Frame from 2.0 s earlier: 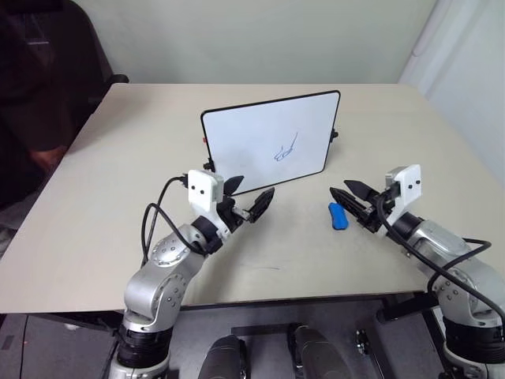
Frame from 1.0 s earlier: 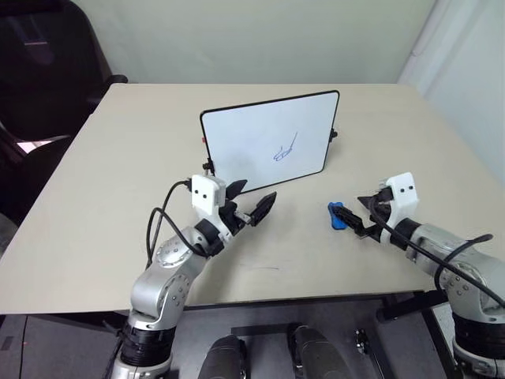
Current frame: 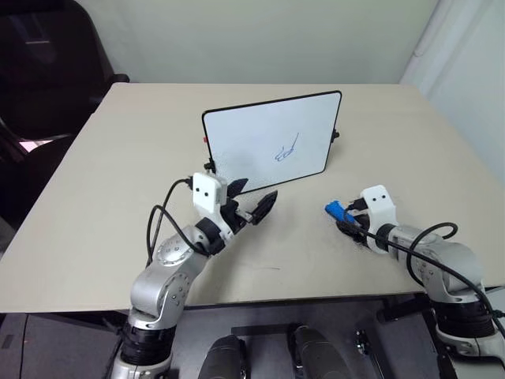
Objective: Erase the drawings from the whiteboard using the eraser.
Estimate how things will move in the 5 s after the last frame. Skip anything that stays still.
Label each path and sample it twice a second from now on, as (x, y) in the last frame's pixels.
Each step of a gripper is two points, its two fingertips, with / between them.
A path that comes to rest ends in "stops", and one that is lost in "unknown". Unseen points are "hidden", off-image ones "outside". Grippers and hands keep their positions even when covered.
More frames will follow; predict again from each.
blue eraser: (340, 213) (329, 210) (319, 171) (328, 200) (331, 208) (331, 208) (331, 208) (326, 200) (316, 172) (310, 136) (288, 147)
left gripper: (248, 178)/(278, 190) (250, 174)/(280, 186) (248, 174)/(278, 186) (244, 178)/(274, 189) (245, 178)/(275, 189) (246, 178)/(276, 189) (243, 178)/(273, 190) (242, 182)/(272, 193) (243, 181)/(271, 191) (252, 165)/(281, 174) (243, 166)/(271, 175)
right gripper: (336, 222)/(347, 214) (330, 218)/(340, 210) (321, 181)/(330, 172) (330, 208)/(339, 200) (328, 208)/(341, 204) (322, 220)/(339, 197) (324, 218)/(336, 201) (324, 205)/(332, 198) (313, 178)/(323, 172) (306, 142)/(316, 137) (285, 153)/(295, 148)

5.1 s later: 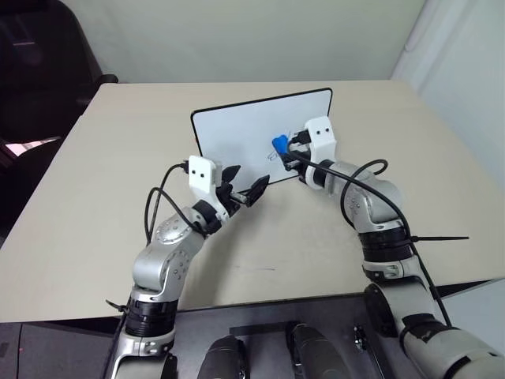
blue eraser: (284, 149) (275, 162) (287, 160) (286, 157) (271, 159) (293, 153) (279, 143) (288, 143) (278, 149) (290, 149) (279, 144)
right gripper: (281, 156)/(291, 150) (272, 168)/(282, 161) (284, 167)/(294, 159) (283, 164)/(293, 156) (268, 165)/(279, 156) (287, 159)/(300, 153) (275, 150)/(286, 144) (282, 150)/(295, 144) (273, 156)/(285, 149) (283, 155)/(297, 149) (275, 153)/(286, 144)

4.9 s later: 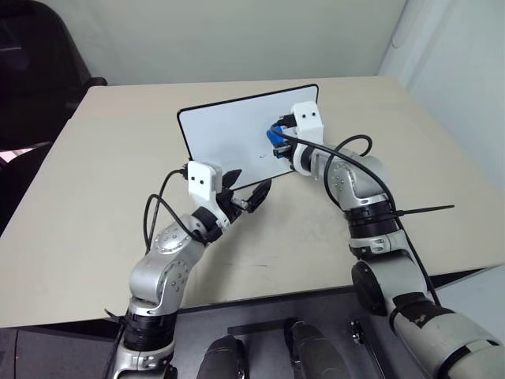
blue eraser: (278, 141) (282, 150) (287, 159) (286, 163) (267, 167) (277, 161) (268, 165) (262, 161) (269, 161) (322, 169) (345, 189)
right gripper: (274, 150)/(285, 141) (278, 158)/(290, 150) (282, 164)/(295, 158) (281, 168)/(293, 161) (264, 173)/(274, 165) (273, 166)/(284, 159) (264, 172)/(275, 164) (259, 166)/(270, 159) (267, 166)/(277, 160) (317, 174)/(330, 169) (341, 194)/(353, 189)

